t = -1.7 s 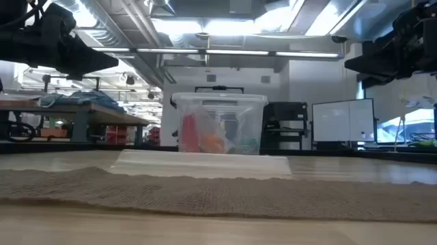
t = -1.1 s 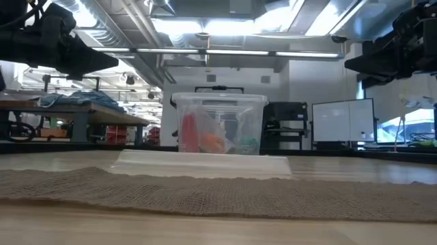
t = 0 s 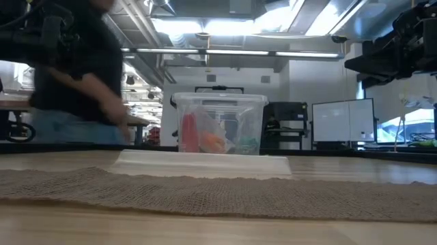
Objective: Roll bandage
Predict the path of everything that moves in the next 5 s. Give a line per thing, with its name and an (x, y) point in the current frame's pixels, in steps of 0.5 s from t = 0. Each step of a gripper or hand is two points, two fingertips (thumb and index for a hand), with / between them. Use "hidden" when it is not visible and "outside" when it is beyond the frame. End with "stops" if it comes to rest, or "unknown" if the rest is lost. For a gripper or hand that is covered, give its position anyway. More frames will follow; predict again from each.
hand on the right: (130, 122)/(128, 137) outside outside (407, 137)/(403, 147) outside outside outside outside outside outside outside
robot's left gripper: (119, 65)/(119, 65) (119, 65)/(119, 65) (119, 65)/(119, 65) (119, 65)/(119, 65) (119, 65)/(119, 65) (119, 65)/(119, 65) (119, 64)/(119, 64) (120, 42)/(120, 42) outside outside outside
robot's right gripper: (346, 65)/(345, 65) (346, 65)/(345, 65) (346, 65)/(345, 65) (346, 65)/(345, 65) (346, 65)/(345, 65) (346, 65)/(345, 65) (346, 65)/(345, 65) (346, 56)/(345, 57) (346, 4)/(346, 6) outside outside

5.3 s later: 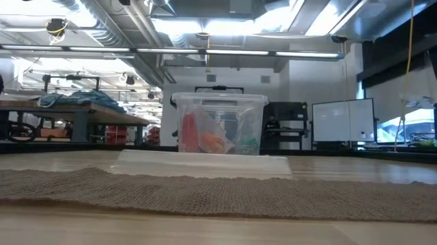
brown bandage: (218, 195) (218, 195) (218, 195) (220, 196) (221, 196) (222, 197) (268, 181) (302, 155) (307, 149) stops
robot's left gripper: outside outside outside outside outside outside outside outside outside outside (316, 8)/(319, 0)
robot's right gripper: outside outside outside outside outside outside outside outside outside outside (342, 13)/(336, 17)

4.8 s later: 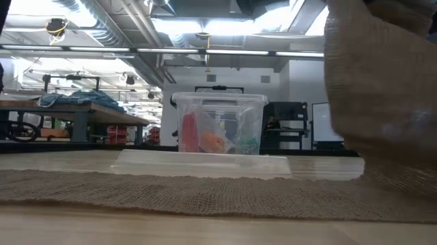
brown bandage: (309, 148) (309, 146) (309, 146) (283, 138) (258, 133) (238, 136) (232, 138) (231, 138) (237, 135) (235, 135) (158, 119)
robot's left gripper: outside (319, 8)/(320, 3) outside outside outside outside outside outside outside outside outside
robot's right gripper: (349, 5)/(342, 10) outside/(329, 5) outside/(350, 5) outside outside (373, 12)/(360, 39) (366, 28)/(353, 54) (344, 31)/(341, 60) (360, 25)/(353, 60) (314, 41)/(317, 68) (311, 16)/(310, 17)

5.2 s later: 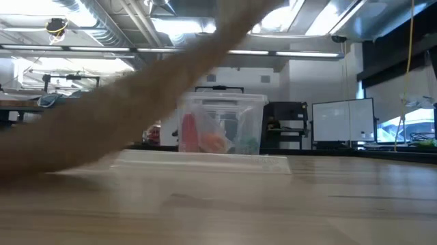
brown bandage: (109, 109) (104, 99) (99, 88) (348, 146) (345, 177) (345, 163) (345, 149) (343, 142) (341, 141) (339, 140) (331, 151)
robot's right gripper: outside outside outside outside outside outside outside/(435, 32) outside outside outside outside/(275, 5)

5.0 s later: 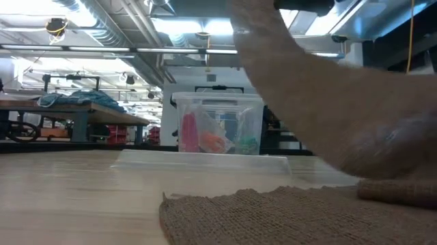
brown bandage: (331, 151) (331, 151) (331, 151) (333, 150) (335, 148) (335, 148) (341, 142) (343, 143) (346, 142) (356, 144) (360, 158)
robot's right gripper: outside/(275, 5) outside/(276, 6) outside/(276, 6) outside/(276, 6) outside/(276, 6) outside/(275, 5) outside (316, 16)/(307, 32) outside/(304, 11) outside outside

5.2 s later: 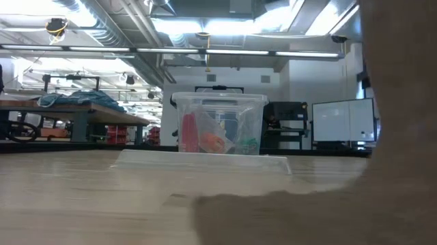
brown bandage: (362, 163) (341, 100) (321, 36) (333, 51) (324, 53) (315, 59) (317, 67) (320, 75) (317, 78) (314, 80) (311, 78)
robot's right gripper: outside outside outside outside outside (242, 3)/(249, 14) outside/(264, 15) outside outside/(363, 13) (360, 6)/(343, 30) (348, 12)/(340, 22)

